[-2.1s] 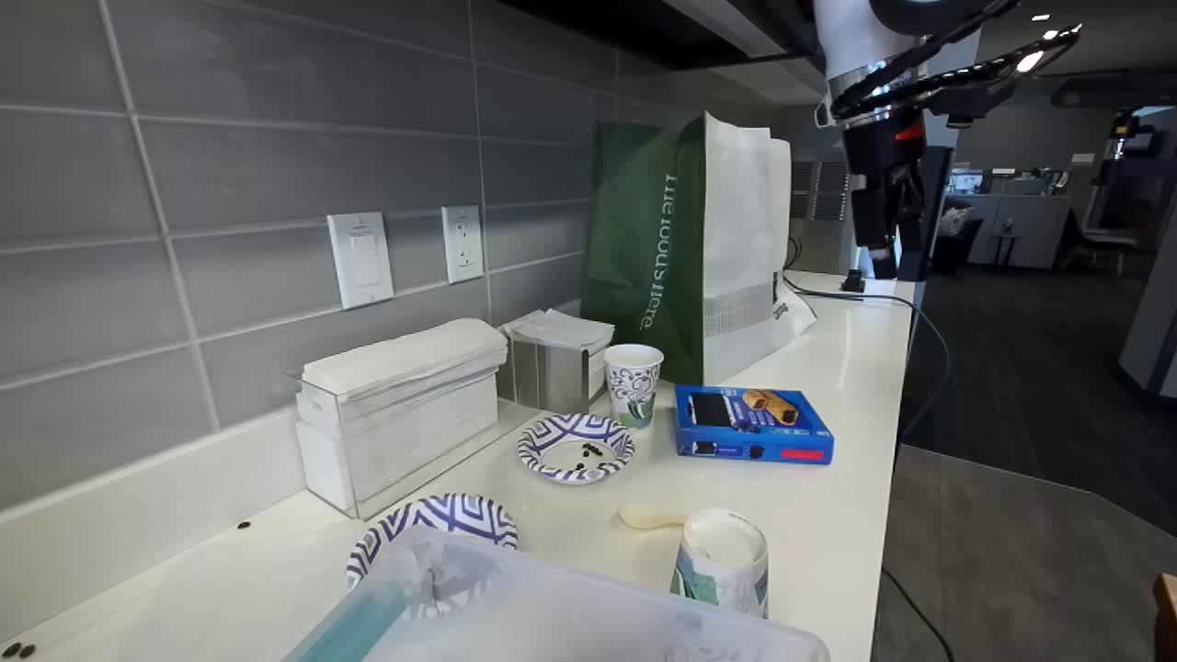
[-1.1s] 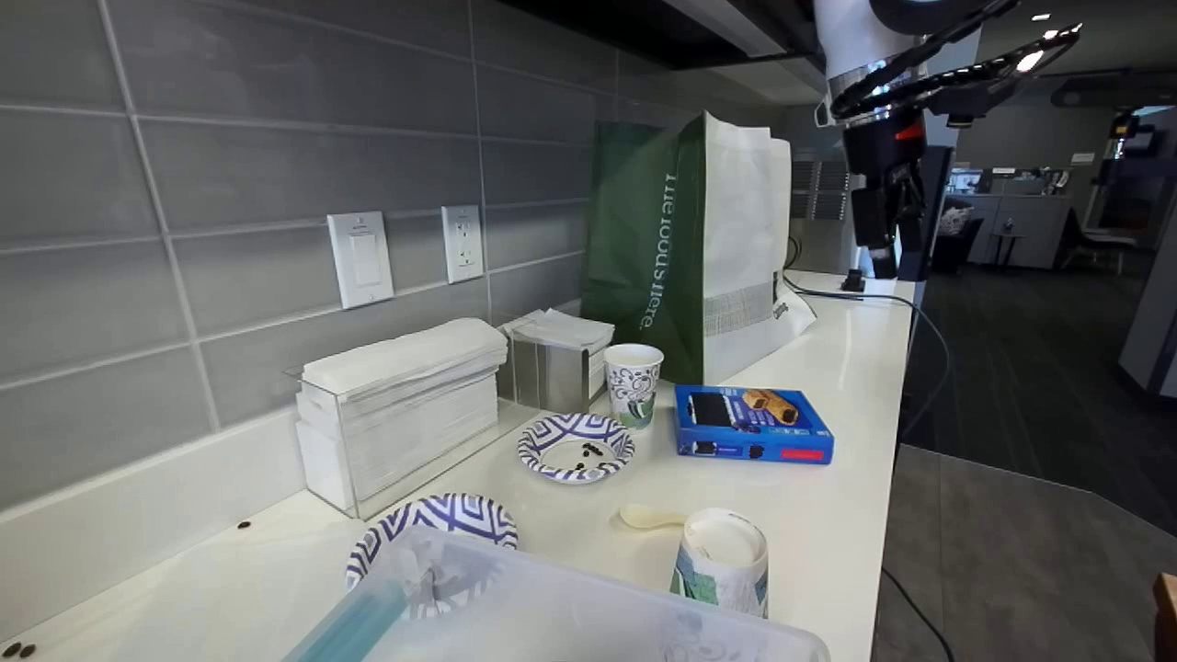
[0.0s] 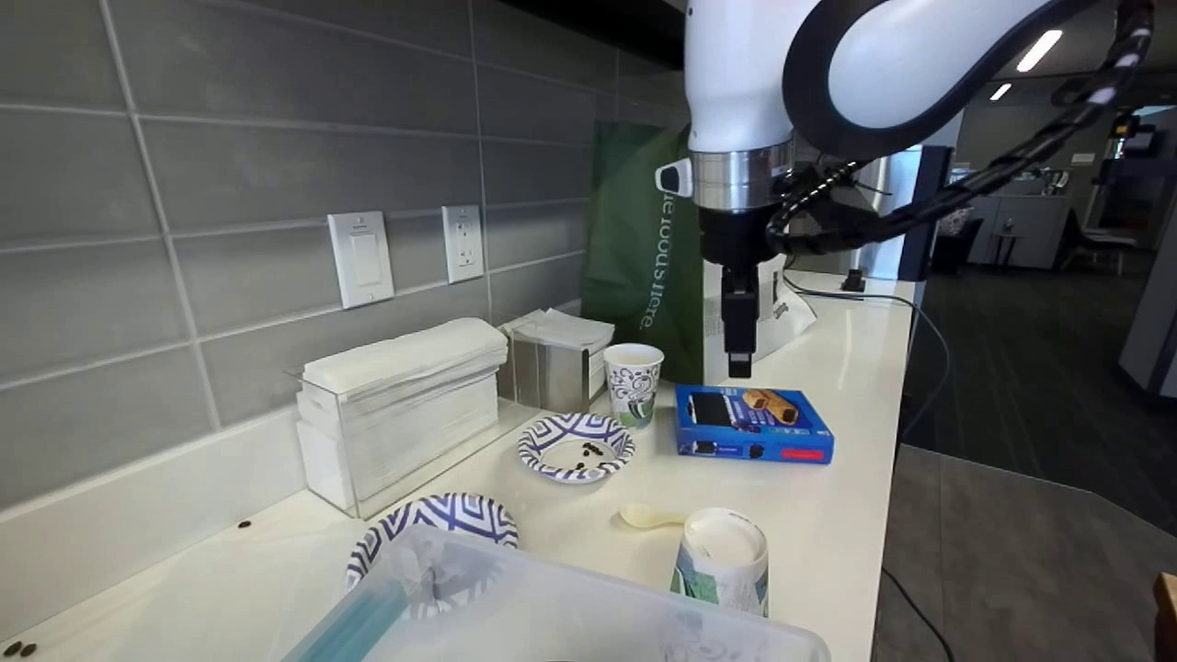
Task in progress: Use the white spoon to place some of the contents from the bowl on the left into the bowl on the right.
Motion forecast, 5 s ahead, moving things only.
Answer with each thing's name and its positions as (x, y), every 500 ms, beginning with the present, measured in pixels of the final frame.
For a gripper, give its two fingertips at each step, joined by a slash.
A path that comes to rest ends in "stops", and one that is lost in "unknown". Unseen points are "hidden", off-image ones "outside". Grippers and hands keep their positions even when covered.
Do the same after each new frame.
gripper: (741, 329)/(741, 372) (728, 334)/(733, 380) (696, 369)/(705, 424) (690, 409)/(699, 467) (682, 464)/(692, 527) (659, 480)/(666, 542) (676, 463)/(680, 513) (682, 470)/(692, 518) (685, 489)/(698, 534) (695, 514)/(701, 536) (701, 508)/(707, 530)

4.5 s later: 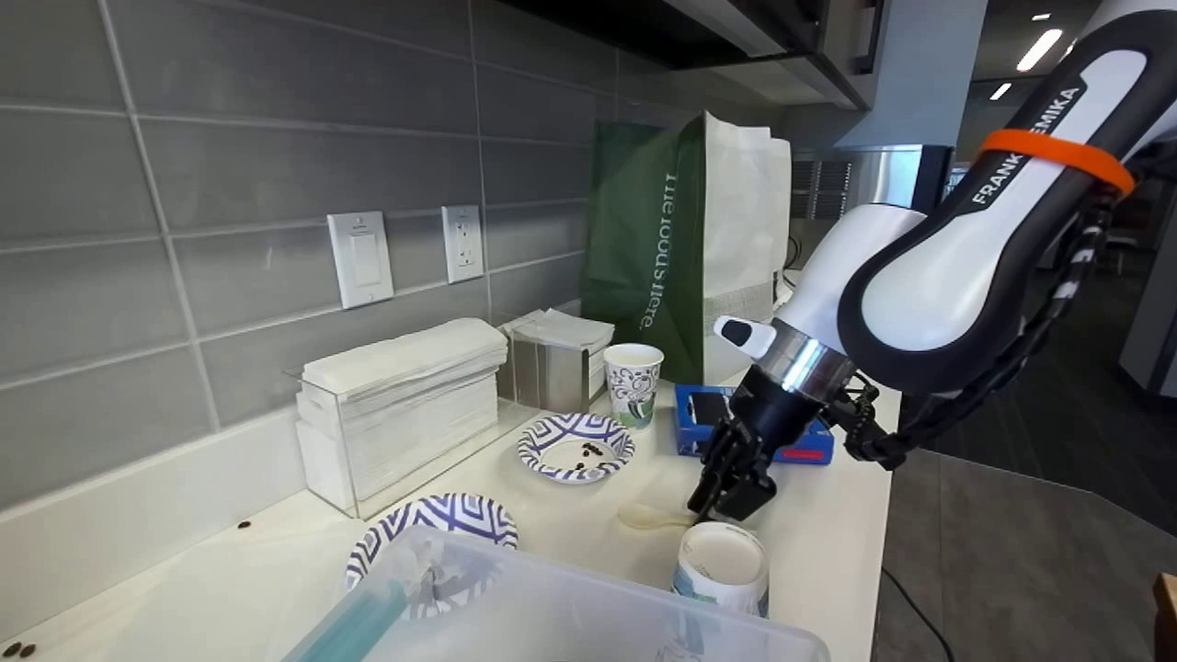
white plastic spoon: (677, 519) (677, 519) (677, 520) (680, 514) (698, 483) (715, 451) (712, 431) (649, 441) (587, 451) (538, 469) (506, 495)
gripper: (695, 513)/(702, 535) (701, 508)/(707, 530) (699, 509)/(708, 540) (695, 523)/(698, 532) (699, 518)/(702, 526) (744, 459)/(747, 467) (742, 420)/(746, 428) (703, 403)/(708, 411) (614, 405)/(620, 411) (536, 440)/(544, 446) (515, 443)/(524, 449)

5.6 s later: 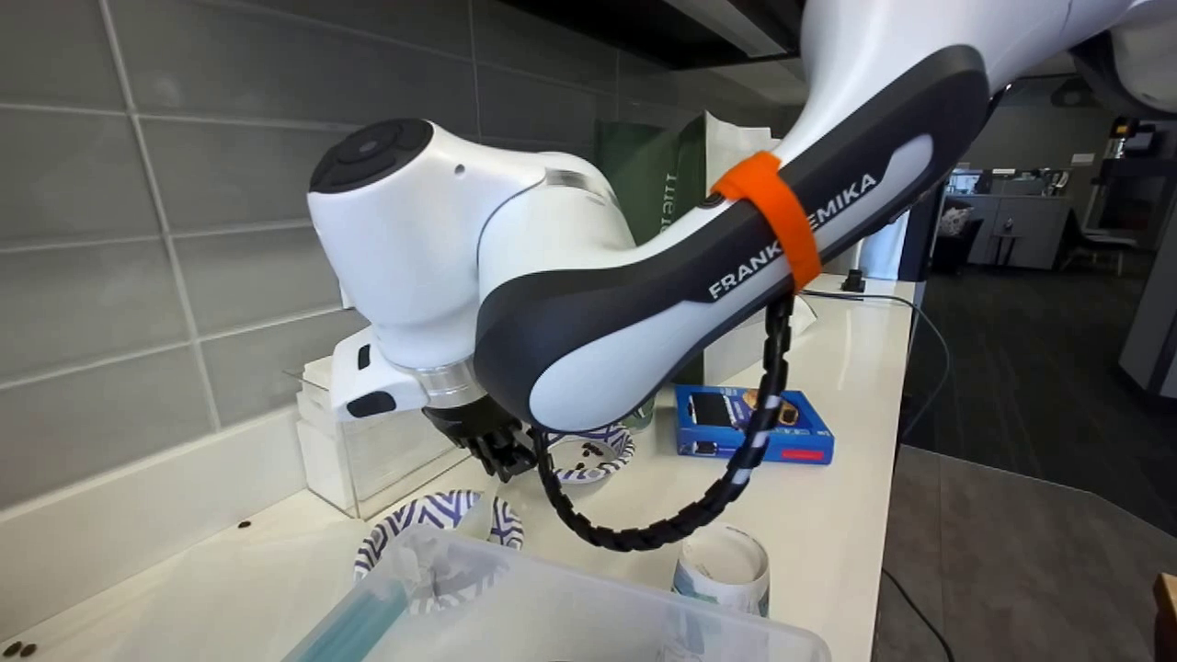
white plastic spoon: (467, 528) (448, 536) (429, 543) (424, 547) (419, 551) (404, 564) (383, 577) (374, 585) (373, 588) (378, 585) (382, 582)
blue patterned paper bowl: (438, 546) (424, 555) (410, 563) (408, 565) (407, 569) (399, 580) (379, 595) (369, 602) (366, 603) (361, 607) (356, 610)
dark coffee beans: (436, 579) (425, 584) (413, 590) (412, 591) (407, 595) (399, 603) hidden hidden hidden hidden hidden
gripper: (497, 465)/(506, 470) (475, 475)/(484, 480) (450, 488)/(460, 493) (441, 492)/(451, 497) (436, 502)/(446, 507) (415, 530)/(426, 535) (394, 550)/(405, 555) (390, 553)/(401, 558) (393, 566)/(404, 572) (391, 585)/(402, 592) (398, 584)/(409, 591)

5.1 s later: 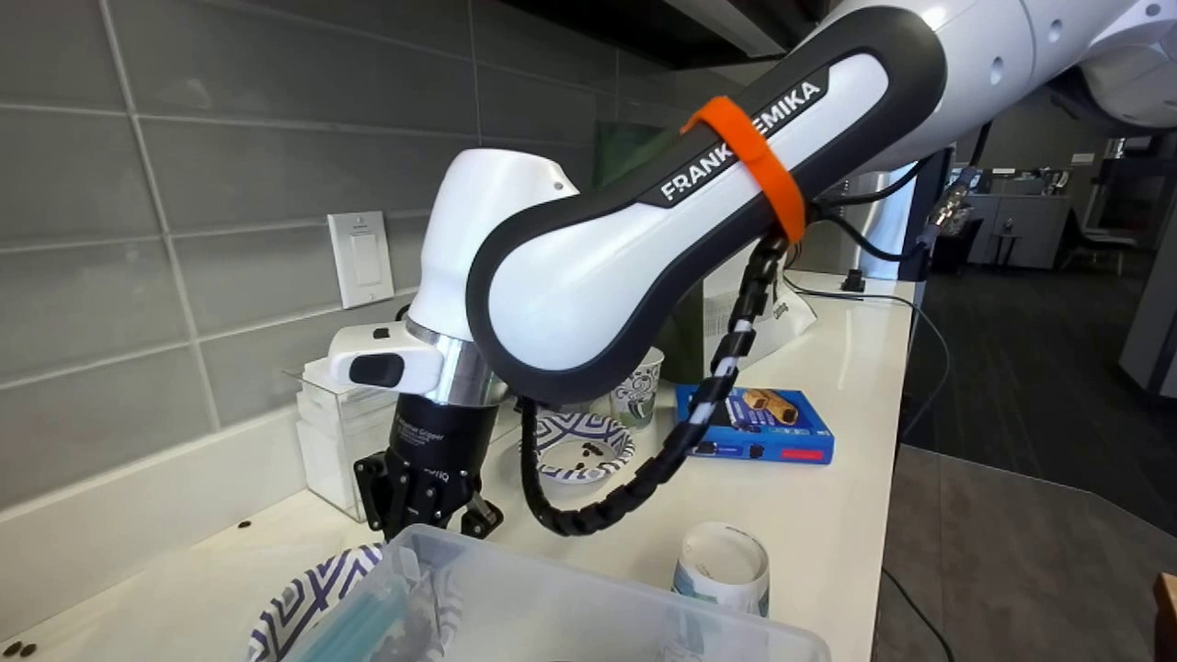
white plastic spoon: (383, 581) (388, 562) (419, 530) (463, 509) (486, 495) (504, 488) (569, 479) (598, 442) (628, 407) (667, 402) (676, 410)
dark coffee beans: hidden (342, 600) (371, 563) (414, 524) (438, 501) (457, 492) (524, 481) (554, 440) (586, 401) (629, 396) (636, 409)
gripper: (400, 581)/(411, 588) (411, 541)/(422, 548) (442, 507)/(451, 516) (497, 501)/(503, 512) (513, 491)/(516, 503) (523, 486)/(526, 498) (593, 476)/(595, 486) (618, 451)/(619, 459) (641, 404)/(639, 410) (689, 402)/(686, 406) (691, 414)/(688, 419)

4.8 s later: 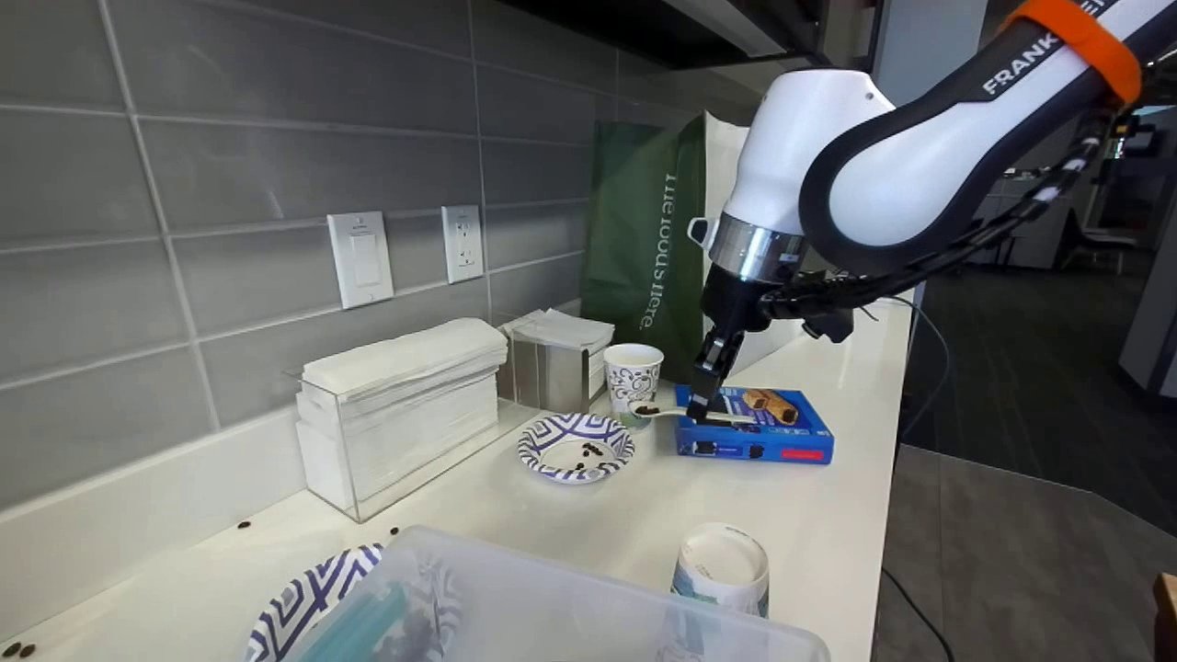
white plastic spoon: (686, 414) (662, 405) (645, 413) (628, 421) (618, 425) (607, 429) (598, 426) (590, 405) (582, 383) (595, 402) (610, 427)
dark coffee beans: (645, 410) (623, 407) (608, 417) (594, 427) (592, 436) (590, 444) stops
gripper: (698, 412)/(696, 417) (673, 404)/(671, 410) (653, 399)/(651, 406) (640, 413)/(639, 422) (645, 390)/(645, 399) (626, 379)/(627, 388) (598, 396)/(601, 405) (604, 388)/(607, 398) (589, 363)/(591, 374) (580, 376)/(580, 386) (612, 415)/(610, 424)

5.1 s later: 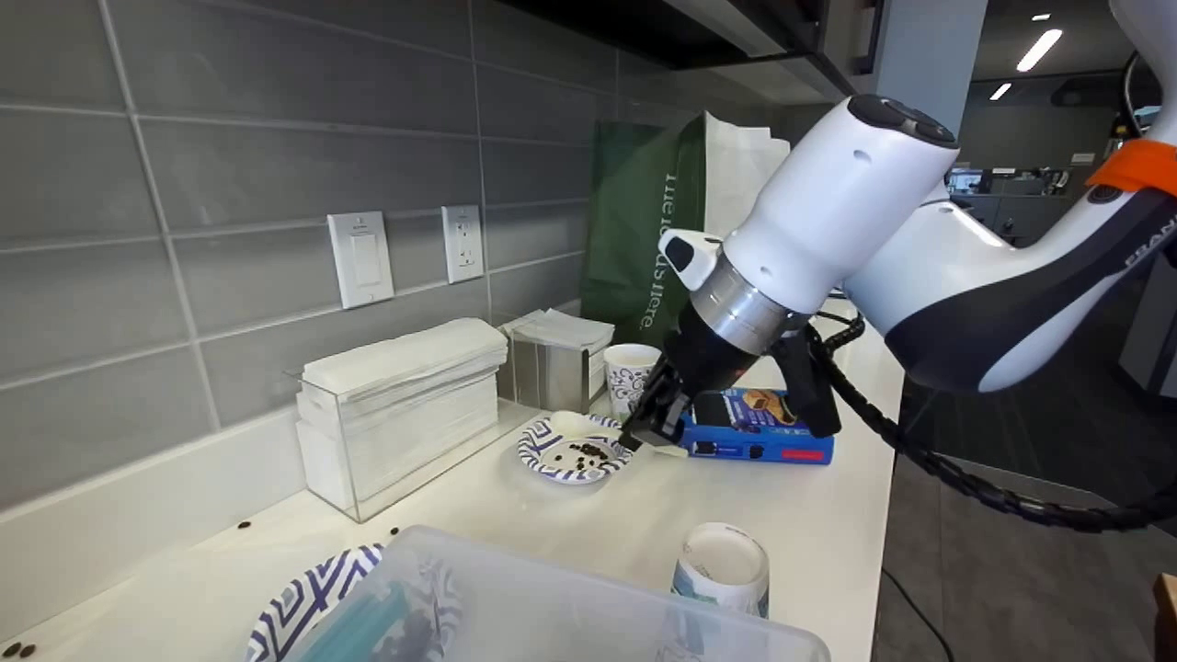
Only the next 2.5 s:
white plastic spoon: (614, 434) (649, 493) (652, 504) (660, 509) (662, 526) (662, 531)
gripper: (626, 434)/(624, 443) (662, 500)/(659, 509) (663, 507)/(660, 515) (671, 514)/(669, 521) (676, 499)/(669, 526) (687, 464)/(676, 521)

